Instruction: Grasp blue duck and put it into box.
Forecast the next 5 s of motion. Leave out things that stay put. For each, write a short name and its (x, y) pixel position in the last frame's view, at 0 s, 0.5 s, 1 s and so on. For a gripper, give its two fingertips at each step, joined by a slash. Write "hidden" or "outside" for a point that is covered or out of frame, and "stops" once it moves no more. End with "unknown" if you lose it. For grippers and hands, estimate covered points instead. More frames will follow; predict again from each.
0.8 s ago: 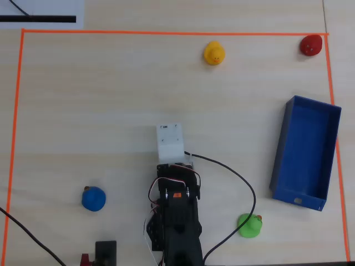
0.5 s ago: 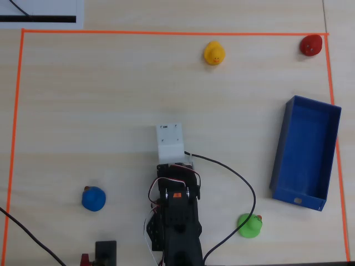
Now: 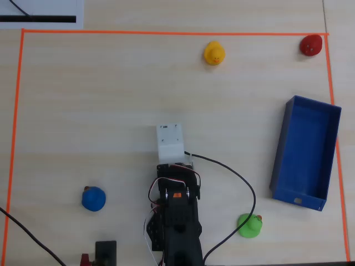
gripper: (174, 167)/(170, 167) (174, 167)/(170, 167) (174, 167)/(170, 167) (175, 167)/(174, 167) (135, 165)/(113, 173) (103, 166)/(69, 176) (112, 189)/(79, 196) (114, 198)/(81, 205) (116, 196)/(97, 199) (118, 146)/(112, 145) (301, 84)/(298, 79)

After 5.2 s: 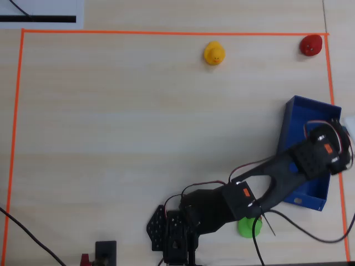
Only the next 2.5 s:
gripper: (335, 140)/(332, 135) (319, 147)/(317, 142) (317, 146)/(304, 126) (258, 80)/(257, 79) (172, 144)/(172, 144) (174, 167)/(169, 167)

